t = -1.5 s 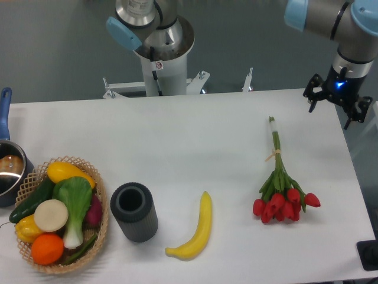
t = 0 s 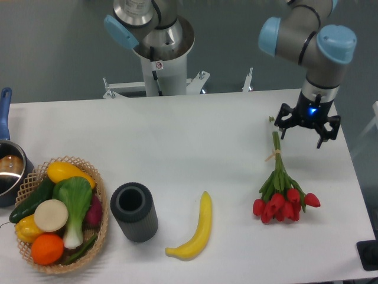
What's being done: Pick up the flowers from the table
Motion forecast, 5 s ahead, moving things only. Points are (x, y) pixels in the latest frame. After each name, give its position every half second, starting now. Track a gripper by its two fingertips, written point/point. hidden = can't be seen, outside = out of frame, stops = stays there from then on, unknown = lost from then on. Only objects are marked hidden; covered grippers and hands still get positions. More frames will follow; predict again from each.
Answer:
bouquet of red tulips: (282, 183) (282, 183) (282, 183) (282, 183) (281, 184) (282, 186) (286, 187) (291, 182) (281, 164) (254, 144) (236, 140)
gripper: (318, 144)/(285, 137) (298, 161)/(267, 151) (292, 170)/(262, 160) (293, 177)/(263, 166) (289, 180)/(268, 173) (286, 180)/(274, 177) (293, 180)/(281, 177) (300, 168)/(285, 165) (284, 149)/(266, 145) (253, 141)/(234, 133) (238, 143)/(219, 133)

